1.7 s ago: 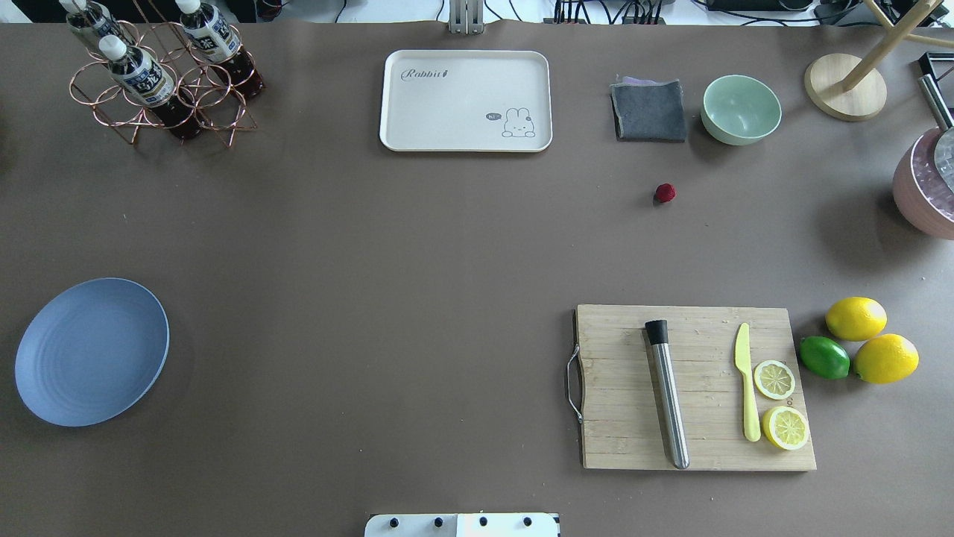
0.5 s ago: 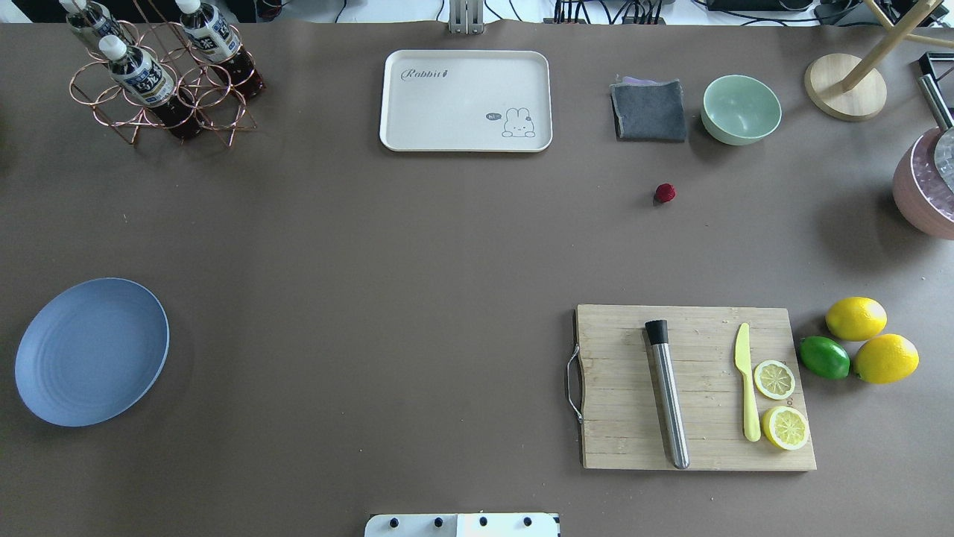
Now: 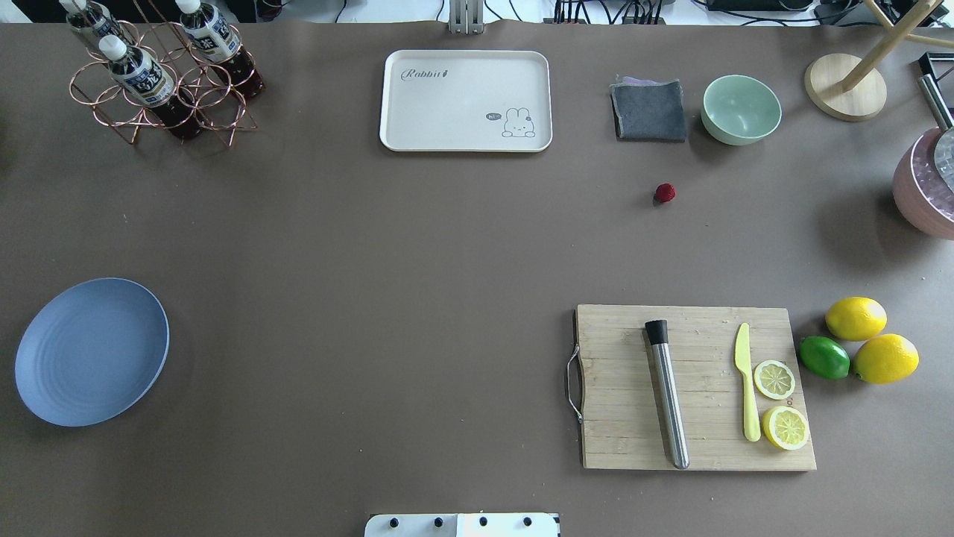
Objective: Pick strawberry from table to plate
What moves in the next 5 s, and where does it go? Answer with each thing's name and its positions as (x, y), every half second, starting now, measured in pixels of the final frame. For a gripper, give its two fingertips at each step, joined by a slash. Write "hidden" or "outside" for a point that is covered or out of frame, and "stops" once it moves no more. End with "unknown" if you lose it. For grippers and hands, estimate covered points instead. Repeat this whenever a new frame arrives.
blue plate: (92, 352) (92, 352) (92, 352) (92, 352) (92, 352) (96, 349) (127, 332) (223, 310) (318, 288) (399, 285) (443, 312)
robot's left gripper: outside outside outside/(13, 288) (7, 315)/(48, 314) (23, 327)/(58, 326) (35, 332)/(58, 331) (68, 323)/(73, 323) (148, 281)/(151, 280) (250, 275)/(253, 274) (335, 298)/(338, 296) (376, 328)/(378, 327)
robot's right gripper: outside outside outside outside outside outside (948, 211)/outside (842, 175)/(895, 167) (755, 162)/(807, 155) (680, 172)/(727, 169) (655, 181)/(701, 176)

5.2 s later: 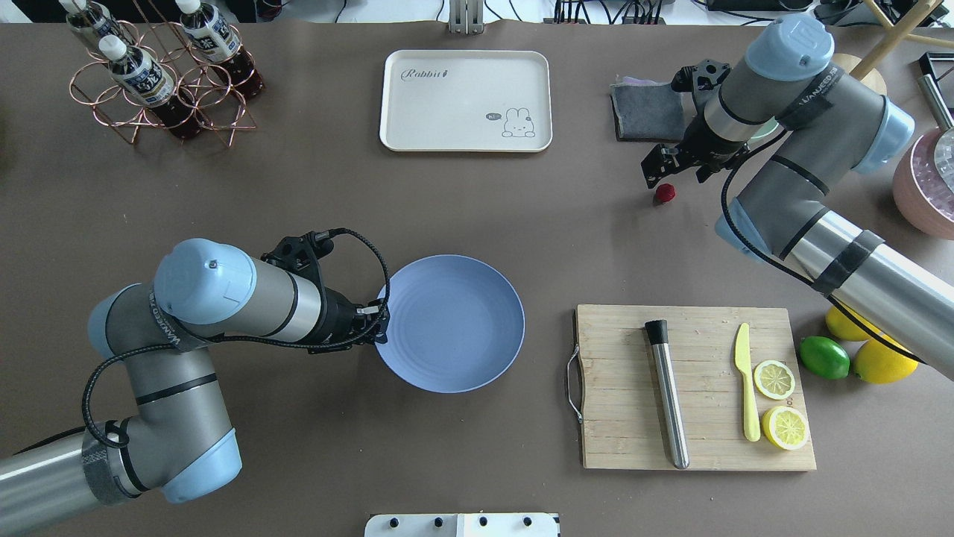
red strawberry: (665, 192) (665, 192) (665, 192) (664, 192) (637, 182) (561, 256) (486, 327) (452, 337) stops
robot's left gripper: (379, 337)/(382, 335) (371, 344)/(396, 334) (356, 346)/(405, 324) (353, 344)/(402, 322) (330, 326)/(379, 303) (219, 283)/(271, 269) (119, 254)/(169, 249) (101, 252)/(152, 248) (99, 253)/(149, 248) (90, 244)/(139, 237) (36, 217)/(89, 218)
robot's right gripper: (648, 184)/(694, 179) (642, 185)/(686, 180) (646, 194)/(681, 190) (651, 198)/(668, 196) (625, 187)/(643, 185) (552, 238)/(572, 240) (472, 332)/(492, 333) (442, 343)/(463, 343) (437, 339)/(468, 339) (466, 285)/(525, 287) (644, 202)/(700, 193)

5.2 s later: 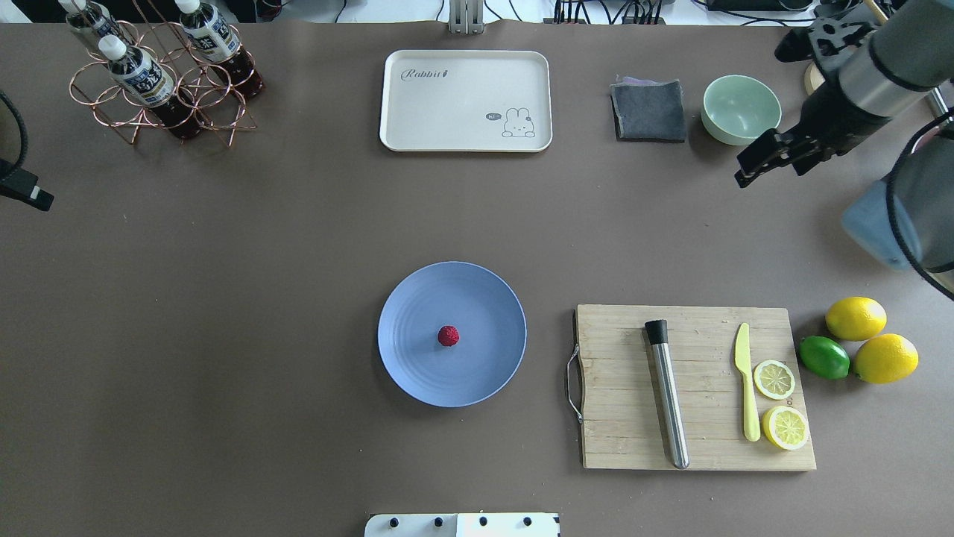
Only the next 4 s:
robot's left gripper: outside/(45, 204) outside outside outside outside outside outside stops
robot's right gripper: (740, 183)/(793, 171) (944, 170)/outside outside outside outside outside stops

